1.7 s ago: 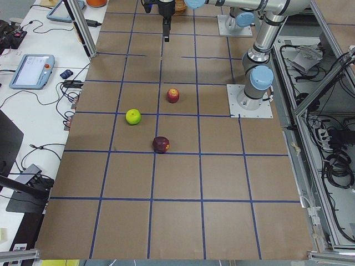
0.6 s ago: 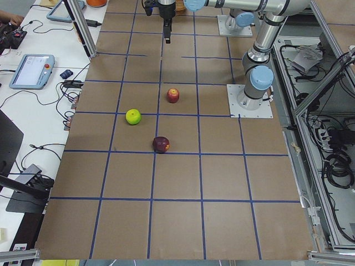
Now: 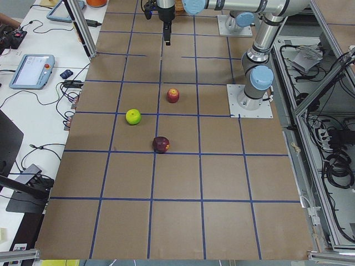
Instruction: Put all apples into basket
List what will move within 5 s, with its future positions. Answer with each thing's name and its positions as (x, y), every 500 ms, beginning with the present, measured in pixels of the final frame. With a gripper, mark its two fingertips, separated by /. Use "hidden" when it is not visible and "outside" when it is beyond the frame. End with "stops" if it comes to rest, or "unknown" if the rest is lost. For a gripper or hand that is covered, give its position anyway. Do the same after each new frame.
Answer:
red-yellow apple: (173, 95) (173, 95) (173, 95) (173, 95) (173, 94) (173, 94) (171, 69) (169, 54) stops
robot's left gripper: (168, 46)/(169, 34) (169, 50)/(170, 38) (167, 76)/(167, 65) (167, 94)/(168, 82) (172, 103)/(172, 92) (173, 100)/(173, 91) (169, 73)/(170, 64) (169, 58)/(169, 49) (166, 57)/(166, 46) (158, 65)/(159, 54) (152, 93)/(157, 82)
robot's right gripper: outside outside outside outside outside outside outside outside outside outside (166, 27)/(168, 20)

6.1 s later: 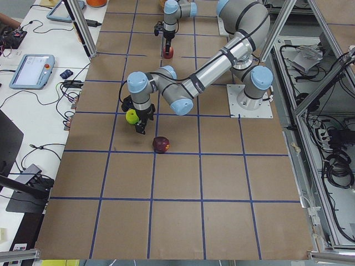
red-yellow apple: (168, 53) (164, 40) (163, 16) hidden hidden hidden hidden hidden hidden hidden hidden
dark red apple: (161, 145) (161, 145) (161, 145) (159, 140) (151, 108) (148, 76) (149, 51) (152, 50) stops
robot's left gripper: (147, 139)/(154, 125) (153, 148)/(159, 134) (159, 153)/(164, 139) (159, 149)/(164, 136) (146, 115)/(152, 104) (145, 80)/(149, 70) (150, 58)/(152, 50) (154, 55)/(154, 47) (155, 55)/(155, 46) (150, 57)/(150, 47) (140, 81)/(142, 69)
robot's right gripper: (167, 56)/(169, 48) (164, 46)/(165, 40) (162, 16)/(162, 10) (169, 0)/outside outside outside outside outside (166, 8)/(166, 2) (166, 19)/(168, 13) (160, 35)/(162, 27)

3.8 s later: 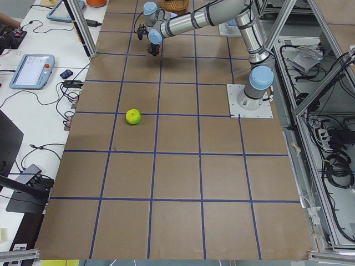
dark red apple: (153, 49) (153, 50) (153, 51) (153, 51) (153, 51) (152, 48) (152, 41) hidden hidden hidden hidden
green apple: (133, 116) (133, 116) (133, 116) (133, 116) (133, 116) (133, 116) (133, 116) (133, 114) (132, 110) (135, 99) (148, 64)
robot's left gripper: (155, 56)/(155, 47) (153, 56)/(152, 46) (144, 68)/(145, 57) (132, 101)/(136, 88) (120, 115)/(125, 102) (123, 120)/(128, 107) (128, 124)/(132, 111) (134, 125)/(137, 112) (134, 123)/(137, 111) (134, 103)/(137, 91) (147, 66)/(149, 57)
robot's right gripper: (167, 3)/outside (166, 15)/(168, 9) (163, 29)/(165, 21) (155, 43)/(157, 35) (153, 51)/(154, 43) (154, 56)/(155, 49) (154, 54)/(155, 48) (154, 28)/(156, 21) (163, 3)/outside outside outside

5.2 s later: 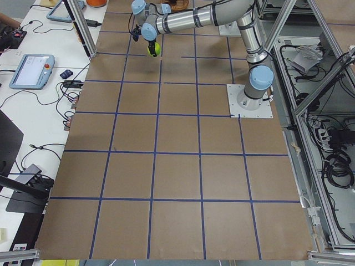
robot's left gripper: (154, 58)/(155, 49) (163, 54)/(162, 46) (160, 55)/(159, 46) (154, 54)/(154, 44) (155, 51)/(157, 41) (165, 44)/(167, 34) stops
robot's right gripper: outside outside (167, 10)/(168, 3) (166, 20)/(169, 14) (162, 37)/(166, 30) (159, 50)/(163, 42) (157, 55)/(161, 47) (156, 53)/(158, 46) (153, 28)/(155, 22) (163, 9)/(162, 2) outside

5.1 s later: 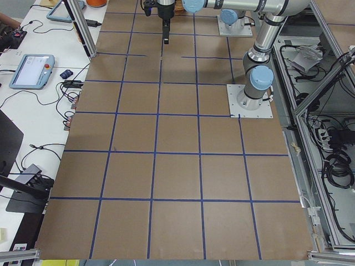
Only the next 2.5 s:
robot's right gripper: outside (173, 1)/outside outside outside outside outside

